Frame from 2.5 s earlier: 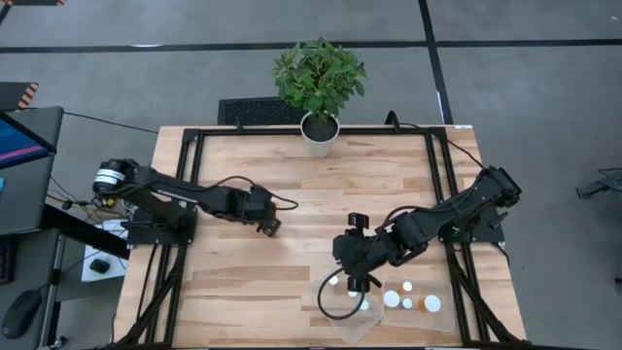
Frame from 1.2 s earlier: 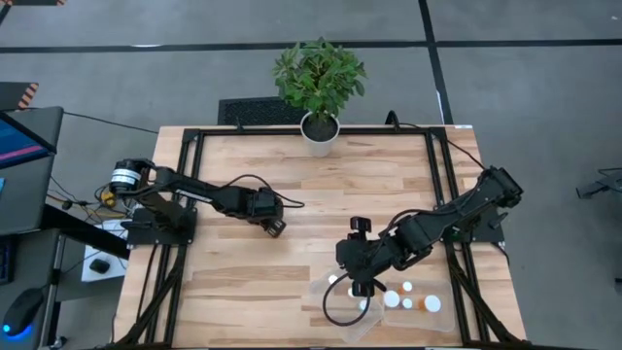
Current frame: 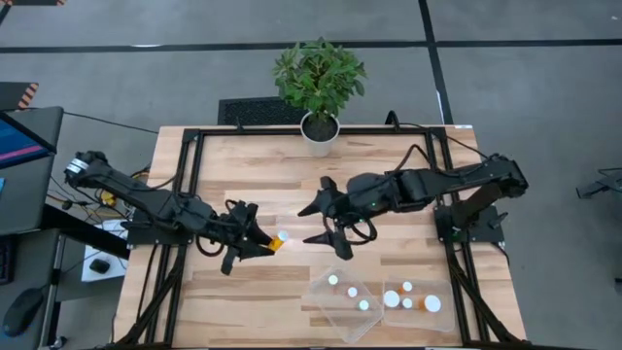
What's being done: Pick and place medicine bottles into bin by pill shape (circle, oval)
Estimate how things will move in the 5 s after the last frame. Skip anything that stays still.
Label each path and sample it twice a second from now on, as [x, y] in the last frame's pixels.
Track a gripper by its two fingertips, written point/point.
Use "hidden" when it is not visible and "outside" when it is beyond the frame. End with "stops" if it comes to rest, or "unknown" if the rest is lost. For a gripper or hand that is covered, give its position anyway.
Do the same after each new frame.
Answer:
amber pill bottle with white cap: [278, 241] [280, 245] [282, 249] [283, 250] [283, 249] [283, 250] [283, 250] [286, 250] [310, 252] [332, 285] hidden
robot's left gripper: [277, 244]/[275, 251] [280, 252]/[278, 258] [281, 255]/[279, 261] [281, 255]/[279, 260] [281, 256]/[278, 261] [281, 257]/[278, 262] [280, 257]/[278, 262] [280, 257]/[277, 262] [275, 256]/[271, 265] [276, 244]/[274, 254] [275, 245]/[272, 256]
robot's right gripper: [303, 241]/[300, 215] [293, 256]/[286, 230] [295, 261]/[286, 235] [296, 263]/[286, 237] [296, 262]/[287, 238] [291, 264]/[281, 240] [290, 261]/[282, 244] [288, 256]/[284, 248] [317, 252]/[315, 243] [334, 297]/[333, 287] [339, 307]/[339, 298]

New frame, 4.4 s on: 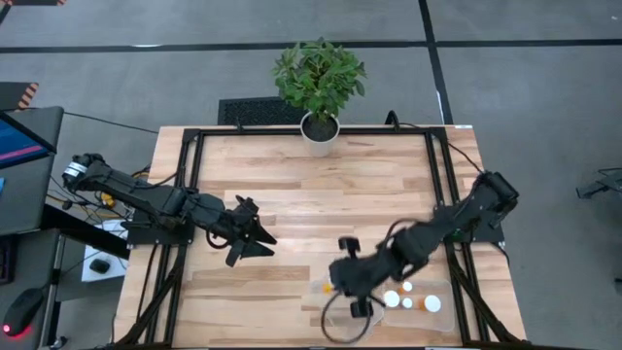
amber pill bottle with white cap: [332, 285] hidden hidden hidden hidden hidden hidden hidden [343, 293] stops
robot's left gripper: [276, 244]/[274, 254] [275, 245]/[272, 256] [275, 244]/[272, 255] [275, 243]/[273, 254] [276, 242]/[273, 253] [276, 242]/[273, 253] [276, 242]/[273, 253] [275, 246]/[271, 256] [248, 211]/[237, 221] [189, 163]/[178, 177] [212, 190]/[203, 200]
robot's right gripper: [332, 287]/[331, 278] [337, 308]/[337, 299] [339, 302]/[339, 293] [339, 301]/[339, 292] [341, 301]/[341, 292] [342, 300]/[342, 291] [342, 301]/[341, 288] [344, 304]/[343, 288] [340, 277]/[338, 261] [396, 191]/[397, 174] [412, 196]/[410, 184]

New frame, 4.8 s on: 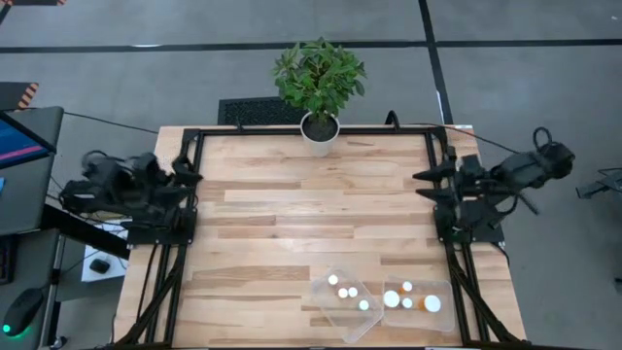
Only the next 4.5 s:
robot's left gripper: [202, 177]/[193, 188] [224, 206]/[214, 216] [222, 218]/[211, 230] [242, 214]/[238, 225] stops
robot's right gripper: [413, 191]/[411, 176] [405, 206]/[402, 195] [400, 215]/[397, 203] [392, 215]/[391, 204] stops

